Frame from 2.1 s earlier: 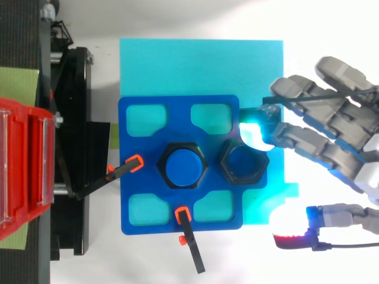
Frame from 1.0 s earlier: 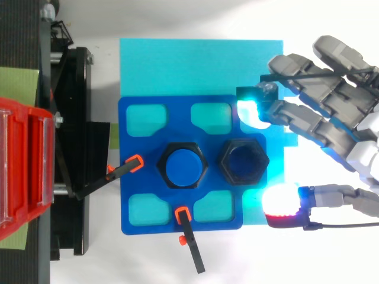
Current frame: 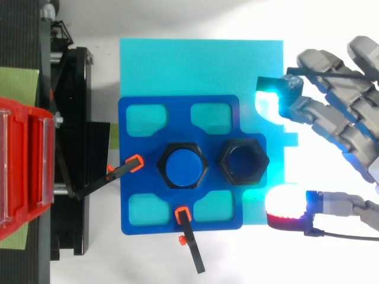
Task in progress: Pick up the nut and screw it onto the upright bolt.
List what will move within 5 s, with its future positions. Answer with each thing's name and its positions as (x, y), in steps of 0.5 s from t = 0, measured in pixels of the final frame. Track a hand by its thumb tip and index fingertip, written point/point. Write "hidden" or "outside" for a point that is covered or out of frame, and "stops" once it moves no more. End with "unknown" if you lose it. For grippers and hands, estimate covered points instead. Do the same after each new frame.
black hex nut: (243, 162) (243, 162) (243, 162) (243, 162) (243, 162) (243, 162) (243, 162) (243, 162) (243, 162) (242, 167) (243, 180)
grey robot hand with glowing fingertips: (276, 199)/(265, 108) (271, 198)/(262, 108) (265, 197)/(259, 109) (260, 196)/(256, 109) (256, 199)/(252, 113) (251, 203)/(248, 117) (249, 202)/(248, 119) (249, 200)/(249, 120) (245, 199)/(247, 124) (241, 204)/(245, 133) (243, 218)/(245, 145)

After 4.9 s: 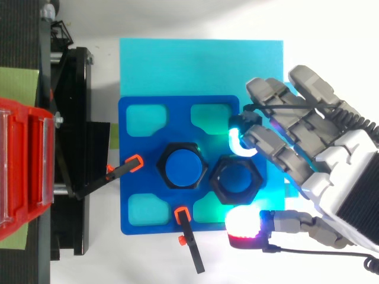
black hex nut: (236, 180) (271, 179) (263, 202) (216, 199) (191, 177) (190, 165) (185, 162) (185, 164) (185, 167) stops
grey robot hand with glowing fingertips: (236, 218)/(239, 146) (272, 219)/(271, 143) (276, 249)/(256, 153) (234, 246)/(205, 152) (210, 221)/(182, 135) (209, 207)/(180, 122) (203, 203)/(175, 121) (203, 205)/(174, 124) (203, 206)/(174, 126) stops

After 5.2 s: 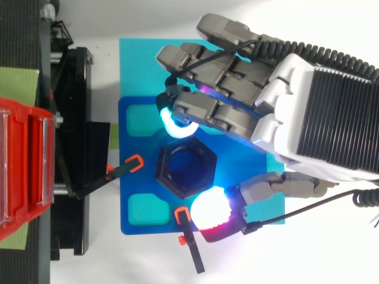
grey robot hand with glowing fingertips: (204, 206)/(176, 128) (204, 207)/(175, 129) (204, 205)/(176, 126) (205, 205)/(175, 127) (204, 208)/(174, 130) (205, 206)/(175, 128) (207, 202)/(179, 125) (206, 202)/(178, 125) (206, 205)/(172, 124) (205, 211)/(156, 120) (200, 235)/(143, 127)

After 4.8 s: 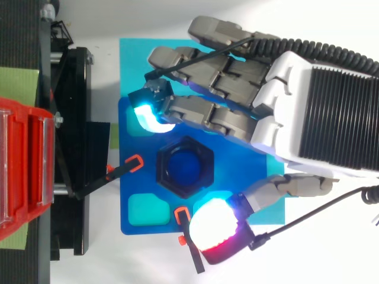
grey robot hand with glowing fingertips: (204, 226)/(149, 121) (195, 247)/(134, 135) (192, 256)/(135, 150) (195, 248)/(143, 148) (198, 241)/(151, 146) (201, 222)/(166, 139) (204, 199)/(184, 131) (198, 199)/(159, 119) (195, 252)/(137, 157) (197, 264)/(134, 169) (201, 247)/(143, 163)

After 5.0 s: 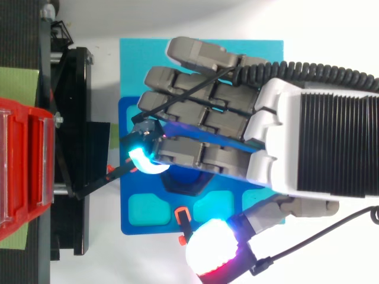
grey robot hand with glowing fingertips: (201, 247)/(143, 163) (207, 213)/(162, 137) (215, 187)/(184, 121) (211, 210)/(144, 127) (206, 251)/(139, 165) (206, 256)/(142, 171) (206, 256)/(143, 172) (204, 258)/(145, 174) (202, 262)/(145, 177) (194, 268)/(134, 180) (178, 257)/(127, 177)

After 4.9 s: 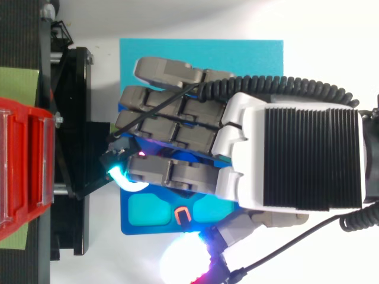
grey robot hand with glowing fingertips: (176, 262)/(125, 180) (182, 239)/(137, 164) (188, 217)/(148, 148) (187, 214)/(146, 144) (181, 225)/(134, 148) (175, 236)/(122, 151) (176, 258)/(121, 173) (181, 254)/(130, 176) (187, 218)/(149, 151) (192, 193)/(154, 128) (192, 200)/(142, 127)

